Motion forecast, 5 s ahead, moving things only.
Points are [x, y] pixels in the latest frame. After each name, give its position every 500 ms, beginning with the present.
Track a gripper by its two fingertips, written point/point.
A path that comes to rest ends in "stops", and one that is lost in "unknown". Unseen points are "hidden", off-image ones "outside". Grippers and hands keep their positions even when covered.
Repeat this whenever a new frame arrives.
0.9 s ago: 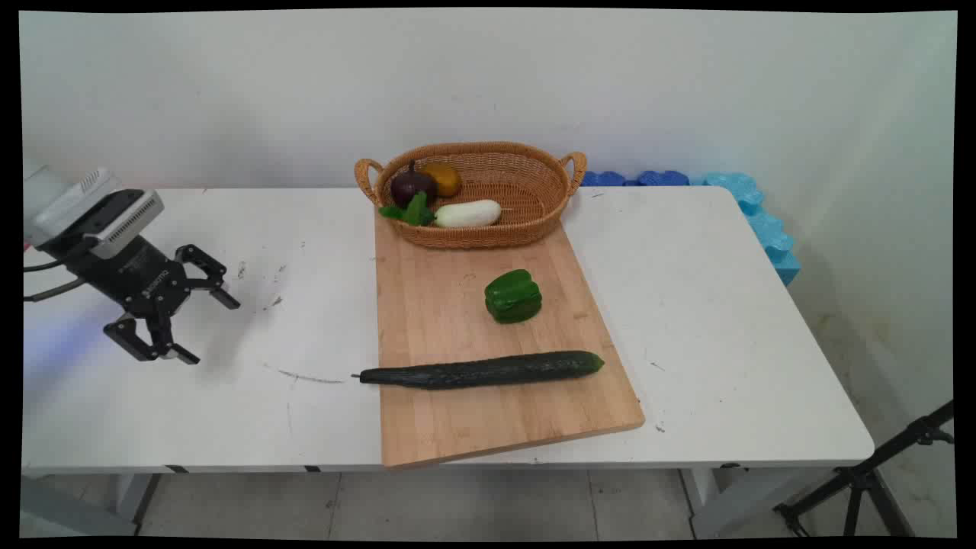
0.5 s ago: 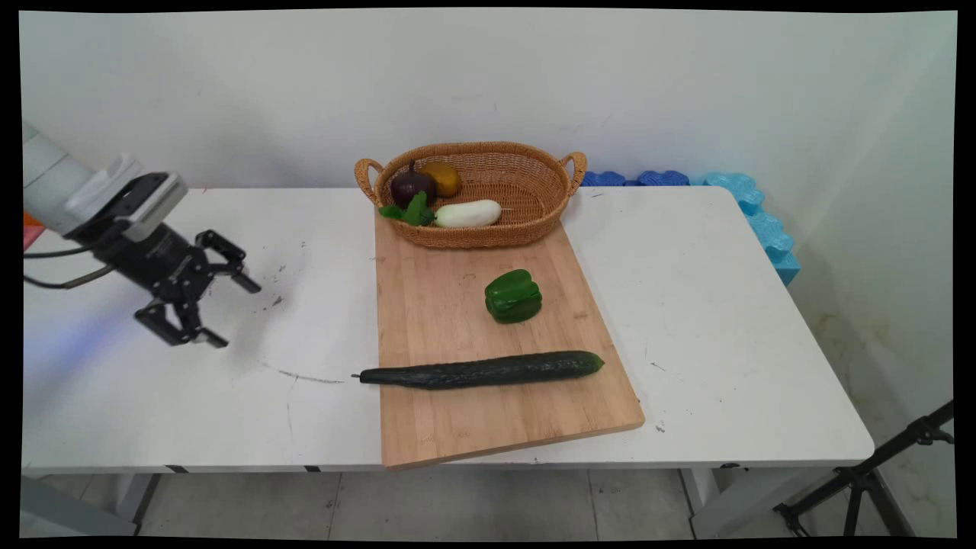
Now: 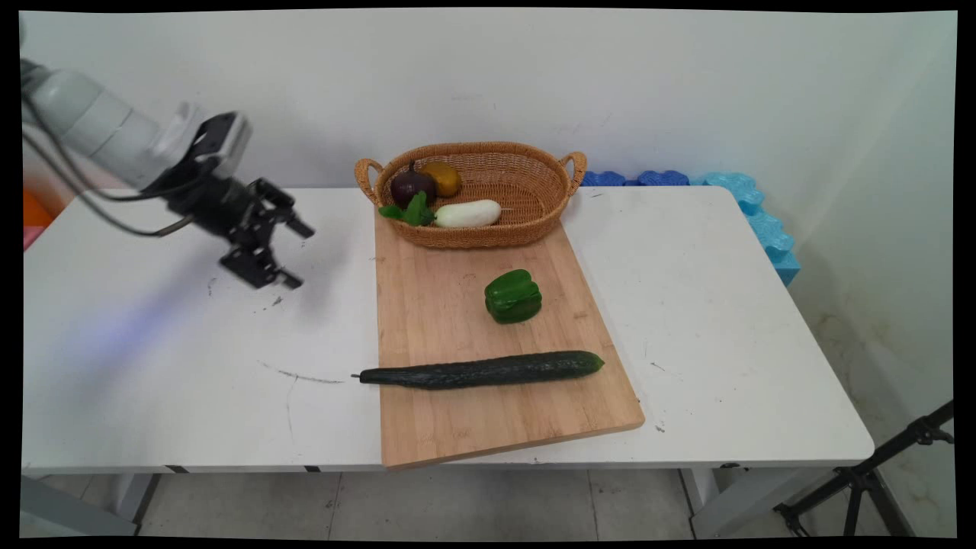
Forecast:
black two-finger gripper: [300, 285]/[313, 233] [369, 228]/[368, 179] [412, 189]/[410, 142] [435, 182]/[430, 138] [442, 188]/[438, 146] [446, 194]/[440, 155] [449, 198]/[443, 162] [452, 197]/[445, 169] [458, 194]/[449, 169] [466, 183]/[457, 159] [470, 171]/[462, 148]

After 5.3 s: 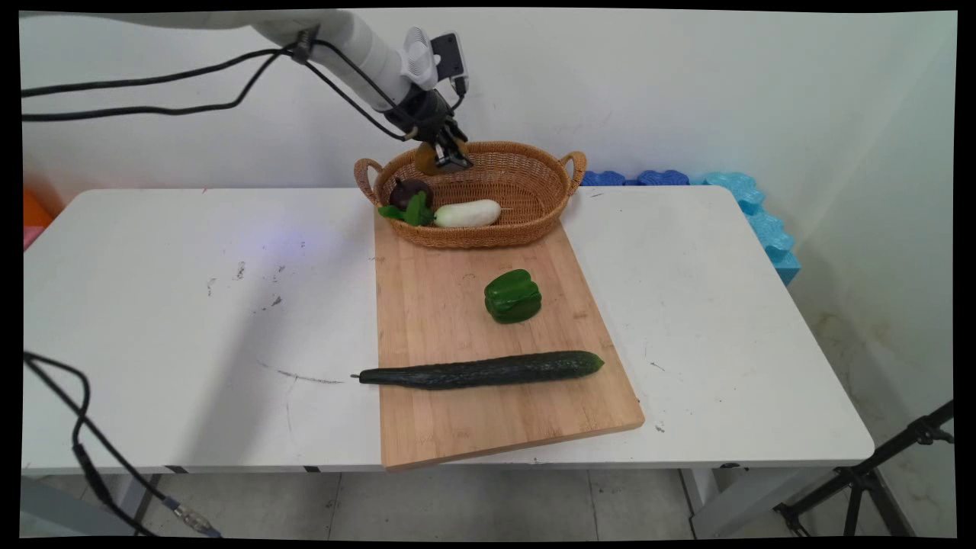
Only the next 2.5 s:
yellow-brown potato: [439, 157] [433, 174] [423, 216] [417, 259] [413, 291] [425, 308]
black two-finger gripper: [471, 165]/[464, 142] [467, 183]/[461, 158] [460, 224]/[453, 197] [455, 267]/[447, 240] [451, 299]/[444, 273] [454, 319]/[445, 283]

